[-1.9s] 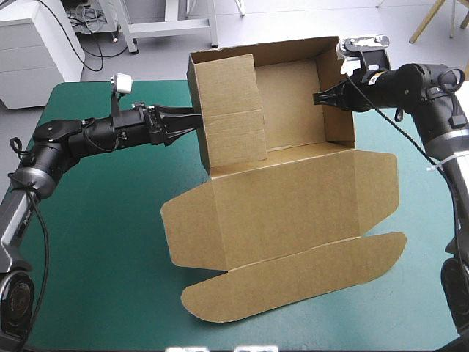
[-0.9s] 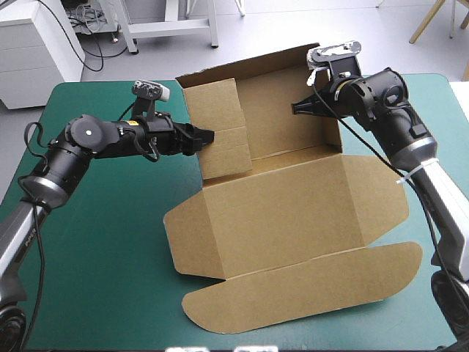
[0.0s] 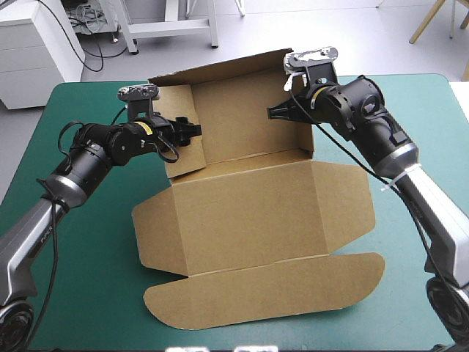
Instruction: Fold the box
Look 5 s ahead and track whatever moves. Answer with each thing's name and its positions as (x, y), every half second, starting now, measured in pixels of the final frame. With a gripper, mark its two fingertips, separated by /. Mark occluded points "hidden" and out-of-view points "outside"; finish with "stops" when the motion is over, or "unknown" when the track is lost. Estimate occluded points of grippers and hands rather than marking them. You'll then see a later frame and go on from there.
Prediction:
brown cardboard box: (251, 193) (248, 192) (246, 193) (248, 195) (255, 201) (265, 200) (261, 192) (251, 194) (251, 195) (254, 194) (244, 197)
left gripper: (173, 121)/(189, 124) (165, 122)/(179, 124) (161, 123)/(174, 125) (164, 119)/(181, 120) (176, 107)/(194, 110) (167, 103)/(188, 109) (164, 118)/(184, 126) (167, 115)/(185, 122) (172, 114)/(189, 119) (164, 117)/(175, 119) (163, 120)/(170, 120)
right gripper: (297, 112)/(304, 111) (297, 114)/(305, 113) (298, 116)/(305, 115) (299, 118)/(306, 117) (301, 121)/(308, 120) (308, 119)/(316, 118) (308, 113)/(316, 113) (302, 115)/(309, 114) (301, 115)/(308, 114) (303, 114)/(311, 113) (303, 119)/(311, 118)

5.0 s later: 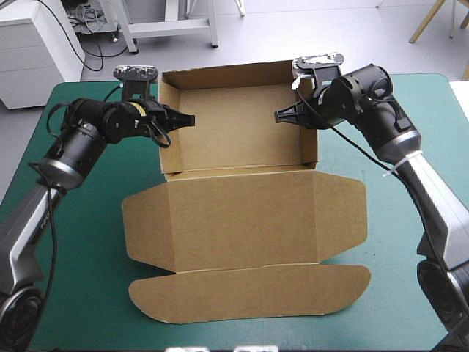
brown cardboard box: (245, 195) (237, 216) (251, 219) (251, 225) (252, 230) (252, 230) (252, 230) (252, 230) (252, 230) (257, 227) (306, 197)
left gripper: (163, 119)/(169, 120) (167, 129)/(173, 129) (179, 137)/(186, 138) (178, 148)/(199, 151) (176, 156)/(211, 161) (170, 126)/(210, 129) (161, 87)/(195, 86) (106, 108)/(150, 116) (78, 160)/(125, 173) (70, 209)/(113, 223) (76, 211)/(108, 221)
right gripper: (304, 118)/(311, 117) (295, 131)/(302, 131) (301, 135)/(308, 135) (289, 148)/(311, 145) (279, 158)/(314, 154) (282, 138)/(319, 133) (308, 138)/(344, 132) (306, 148)/(341, 143) (292, 156)/(330, 151) (288, 159)/(326, 154) (353, 128)/(372, 126)

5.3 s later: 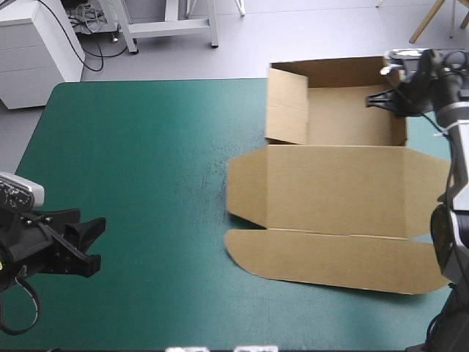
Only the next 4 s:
brown cardboard box: (338, 178) (409, 192) (414, 194) stops
left gripper: (79, 212)/(105, 220) (87, 214)/(92, 217) (88, 215)/(93, 219) (92, 219)/(97, 223) (96, 237)/(101, 241) (103, 253)/(108, 257) (106, 260)/(111, 263) (106, 262)/(111, 266) (106, 269)/(111, 272)
right gripper: (394, 109)/(402, 109) (468, 133)/(468, 135) outside (427, 122)/(434, 122) (404, 158)/(411, 157) (396, 209)/(403, 207) (404, 243)/(410, 241) (409, 255)/(417, 253) (410, 255)/(417, 253)

